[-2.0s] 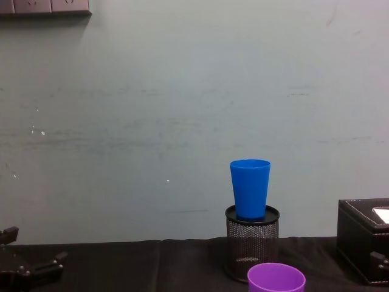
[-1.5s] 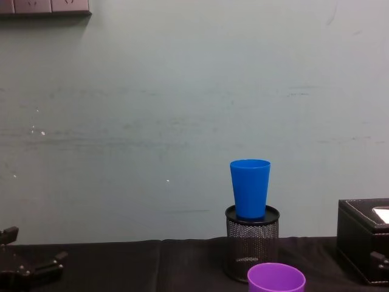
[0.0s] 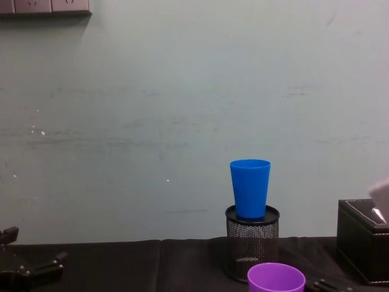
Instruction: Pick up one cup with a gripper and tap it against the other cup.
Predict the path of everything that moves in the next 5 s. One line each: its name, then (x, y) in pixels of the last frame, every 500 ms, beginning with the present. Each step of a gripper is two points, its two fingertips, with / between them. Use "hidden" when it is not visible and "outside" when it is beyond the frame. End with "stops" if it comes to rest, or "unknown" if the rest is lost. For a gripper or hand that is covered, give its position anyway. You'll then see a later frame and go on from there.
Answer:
purple plastic cup: (277, 281) (277, 279) (282, 250) (285, 235) stops
right gripper: (267, 291)/(304, 286) (260, 291)/(293, 276) (257, 249)/(291, 234) (256, 228)/(291, 214) stops

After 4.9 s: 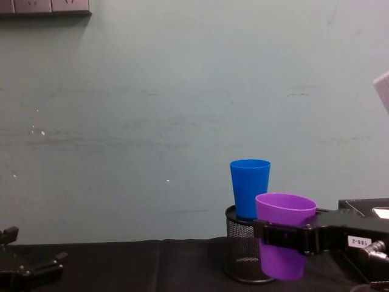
purple plastic cup: (285, 236) (274, 225) (262, 215) (260, 205) stops
right gripper: (256, 229)/(291, 215) (248, 220)/(277, 207) (237, 210)/(262, 197) (235, 200)/(260, 189) stops

